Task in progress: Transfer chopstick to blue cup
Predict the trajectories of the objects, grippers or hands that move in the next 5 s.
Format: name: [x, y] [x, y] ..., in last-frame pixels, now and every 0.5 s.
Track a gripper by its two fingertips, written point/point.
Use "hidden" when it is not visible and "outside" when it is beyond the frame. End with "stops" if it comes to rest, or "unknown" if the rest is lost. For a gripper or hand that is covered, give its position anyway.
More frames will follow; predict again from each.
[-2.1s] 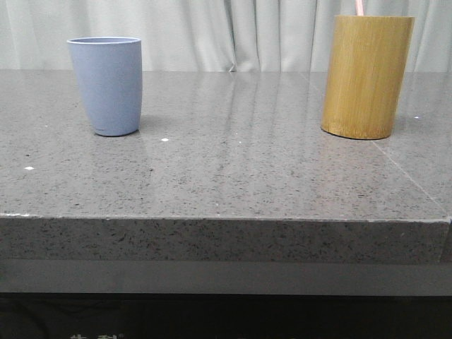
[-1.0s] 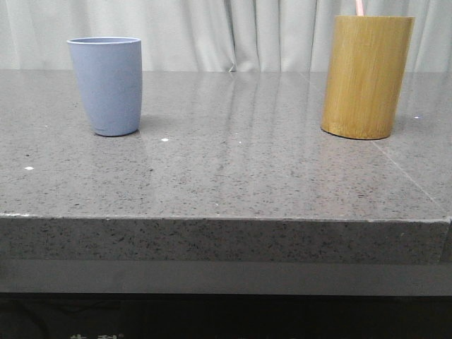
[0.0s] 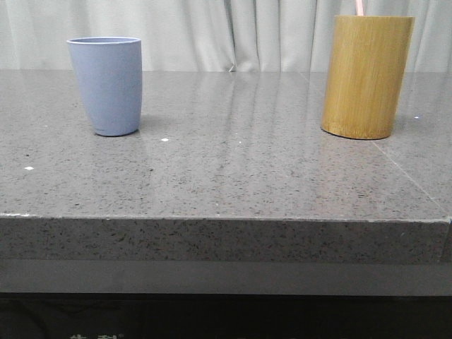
blue cup: [108, 85] [108, 85] [108, 85] [108, 85] [108, 85] [108, 85] [108, 85] [112, 83] [208, 31] [262, 77] [268, 82]
black gripper: outside outside outside outside outside outside [56, 49]/[115, 48] [75, 60]/[91, 59] outside [232, 60]/[244, 57] [238, 63]/[252, 59]

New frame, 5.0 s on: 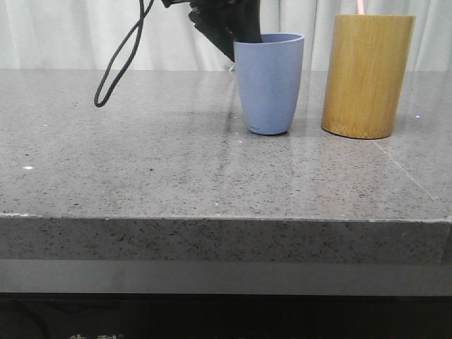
pink chopstick: [363, 34] [363, 34] [363, 34] [363, 34] [363, 34] [363, 34] [363, 34] [364, 29] [367, 8] hidden [269, 17]
black gripper: [238, 63]/[252, 59] [221, 12]/[253, 12] outside outside outside outside outside outside outside outside outside

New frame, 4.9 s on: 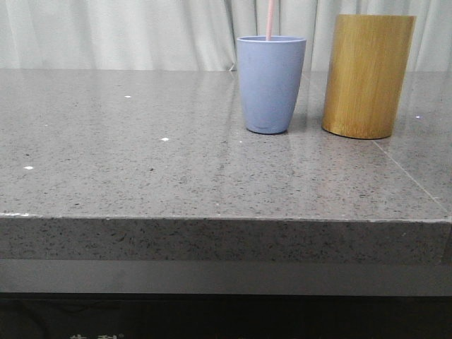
pink chopstick: [270, 13] [263, 30] [256, 32] stops

